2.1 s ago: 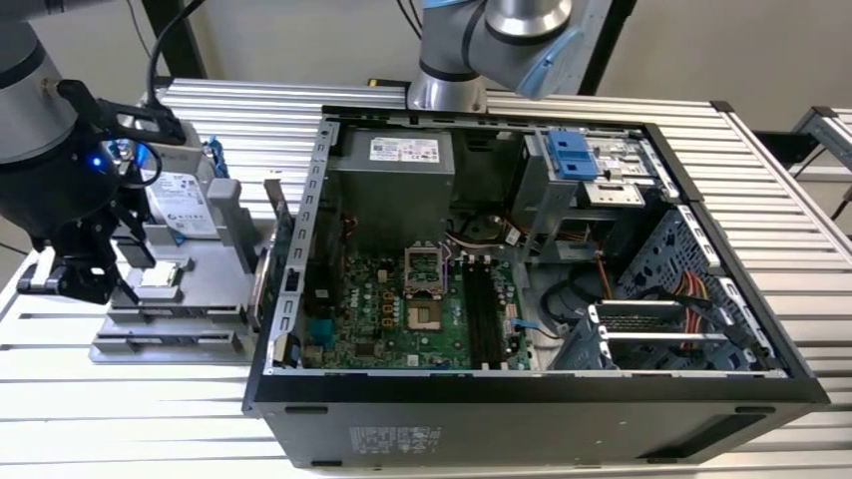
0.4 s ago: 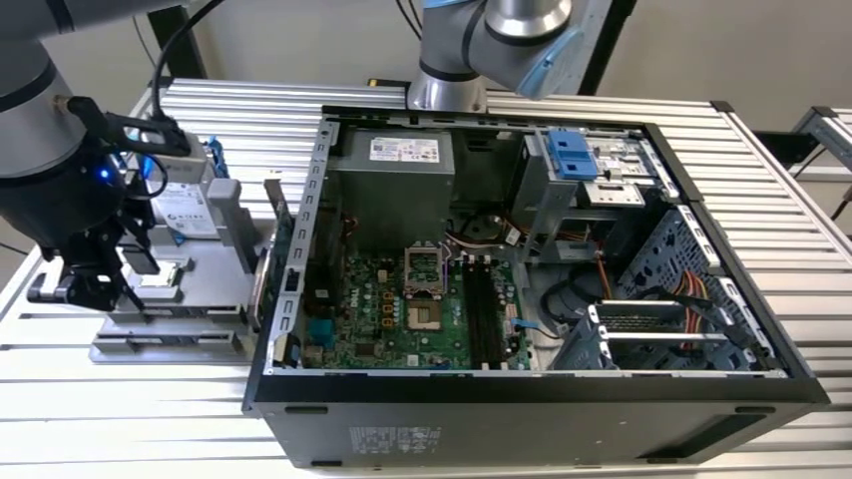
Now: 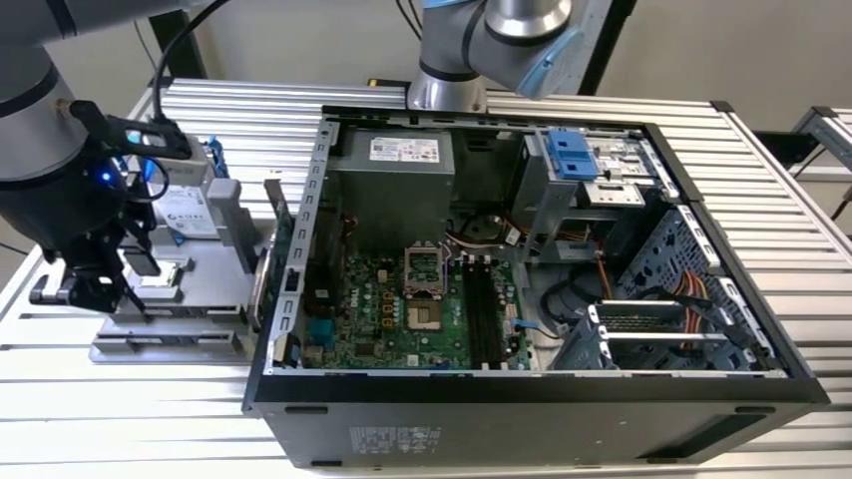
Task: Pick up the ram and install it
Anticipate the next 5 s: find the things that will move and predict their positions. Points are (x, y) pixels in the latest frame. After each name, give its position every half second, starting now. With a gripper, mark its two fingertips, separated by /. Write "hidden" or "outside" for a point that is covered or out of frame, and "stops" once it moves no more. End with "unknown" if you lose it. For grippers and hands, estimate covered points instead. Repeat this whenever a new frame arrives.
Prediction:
gripper: (151, 248)/(117, 325) (152, 250)/(118, 327) (154, 252)/(120, 329) (155, 254)/(121, 331) (156, 256)/(123, 332) (157, 258)/(124, 334) (158, 259)/(126, 335) stops

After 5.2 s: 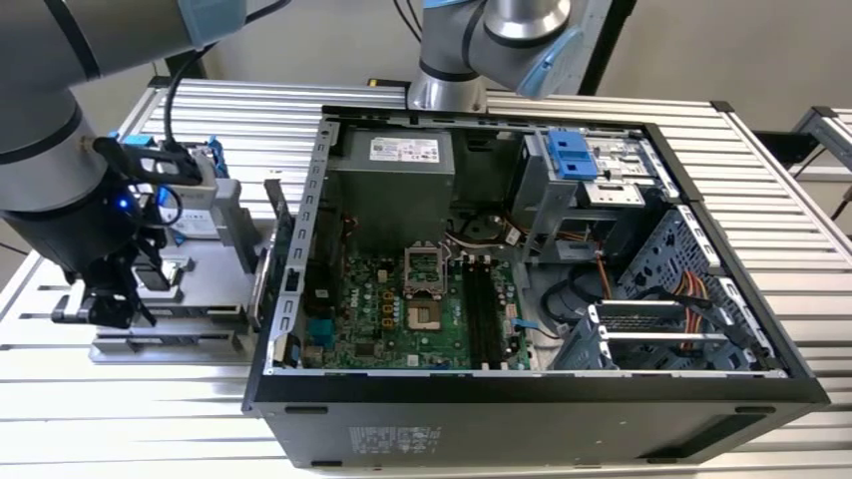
gripper: (161, 264)/(130, 340) (162, 266)/(131, 341) (163, 268)/(132, 344) (163, 273)/(132, 349) (165, 275)/(133, 351) (166, 277)/(135, 353) (168, 279)/(136, 354) (170, 279)/(138, 354) (172, 281)/(141, 354) (174, 283)/(144, 356) (177, 285)/(147, 358)

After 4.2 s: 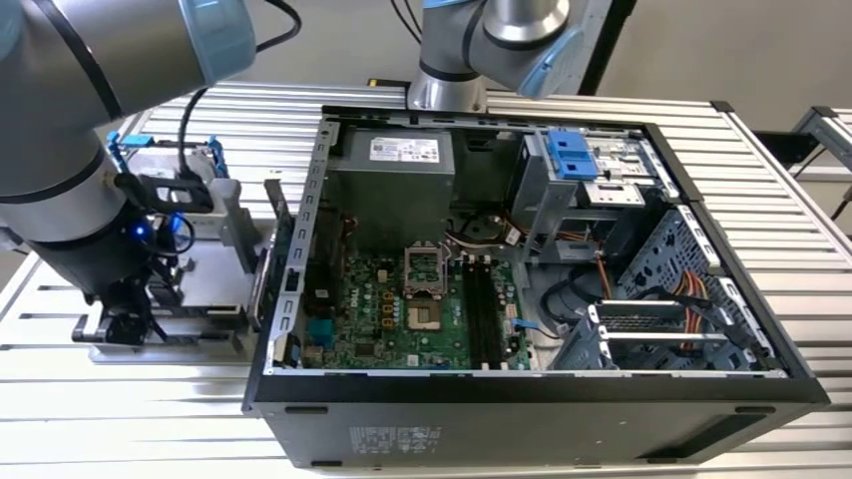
gripper: (172, 281)/(142, 355) (175, 283)/(145, 357) (177, 286)/(148, 359) (178, 289)/(149, 363) (178, 293)/(150, 366) stops

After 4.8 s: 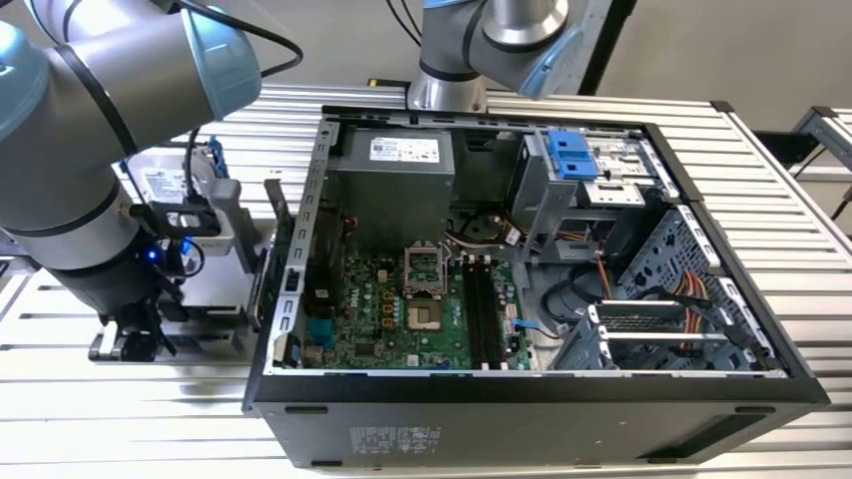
gripper: (179, 298)/(152, 370) (171, 337)/(171, 337) stops

